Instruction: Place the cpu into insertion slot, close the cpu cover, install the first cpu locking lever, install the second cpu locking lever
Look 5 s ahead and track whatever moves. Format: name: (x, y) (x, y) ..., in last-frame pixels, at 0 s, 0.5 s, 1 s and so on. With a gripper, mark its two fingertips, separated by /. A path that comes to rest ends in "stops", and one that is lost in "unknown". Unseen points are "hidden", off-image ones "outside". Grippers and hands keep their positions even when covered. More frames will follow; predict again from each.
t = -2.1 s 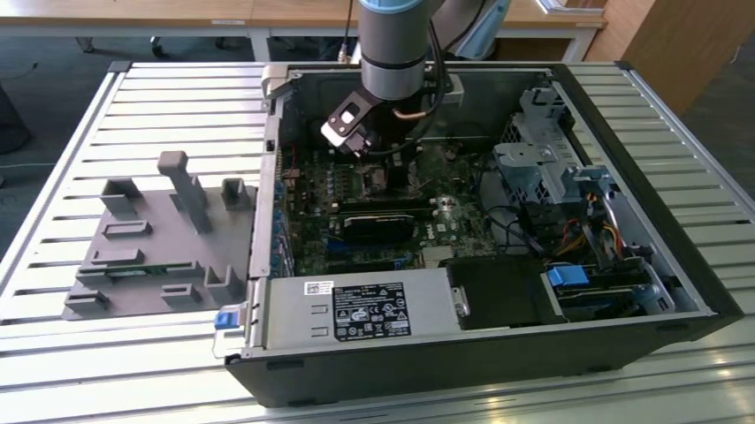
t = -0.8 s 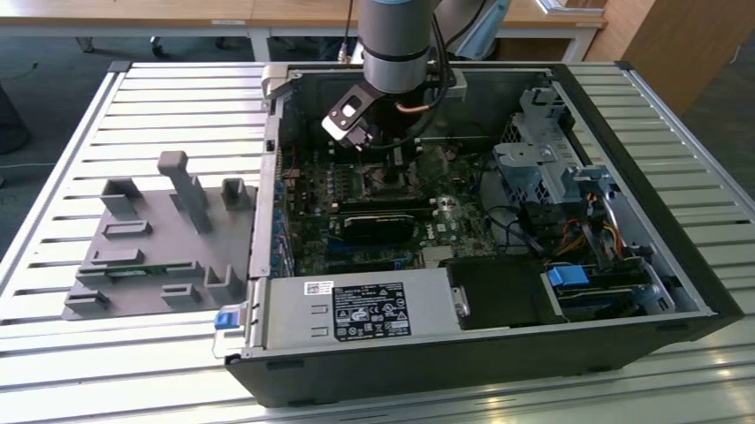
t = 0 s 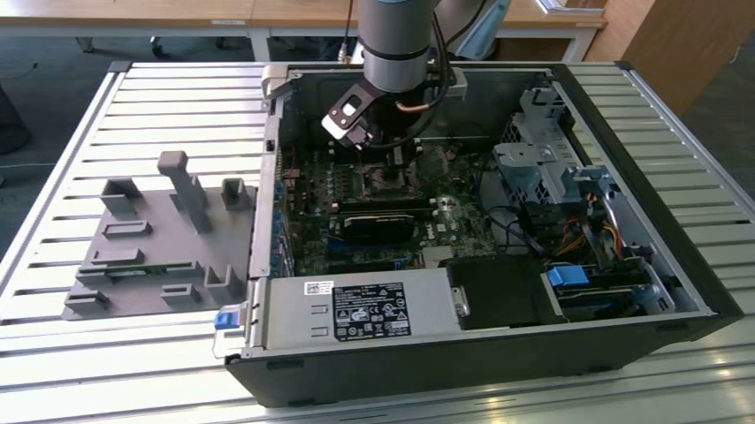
gripper: (390, 183)/(390, 183) (390, 183)/(390, 183) (390, 183)/(390, 182) (390, 182)/(390, 181) (390, 180)/(390, 180) (391, 180)/(390, 179) (391, 177)/(391, 177) (391, 172)/(391, 172) (392, 164)/(392, 164) stops

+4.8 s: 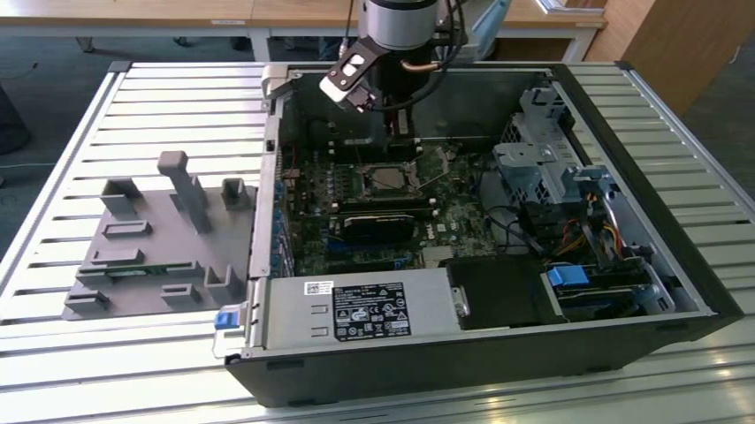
gripper: (393, 161)/(393, 161) (394, 164)/(394, 163) (396, 165)/(396, 165) (401, 165)/(401, 165) (402, 165)/(402, 164) (403, 163)/(403, 162) (405, 162)/(405, 162) (409, 162)/(409, 162) (412, 162)/(412, 162) (415, 162)/(415, 161) (419, 162)/(419, 161)

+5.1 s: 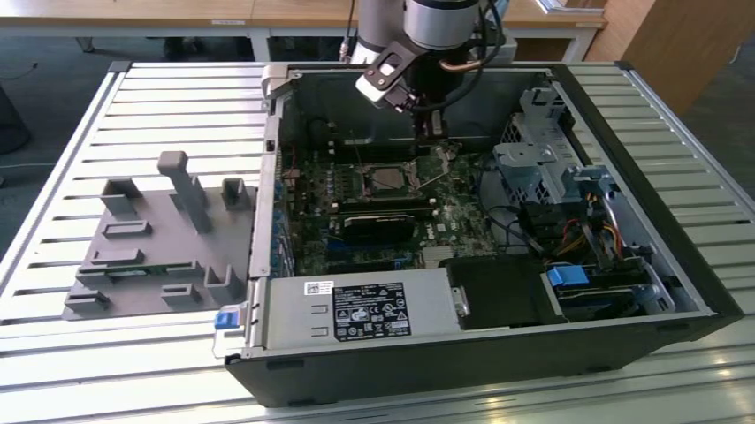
gripper: (420, 162)/(419, 161) (423, 161)/(423, 161) (426, 161)/(426, 161) (429, 160)/(429, 160) (433, 160)/(433, 160) (437, 160)/(437, 159) (441, 160)/(441, 159) (443, 161)/(443, 160) (445, 161)/(445, 161) stops

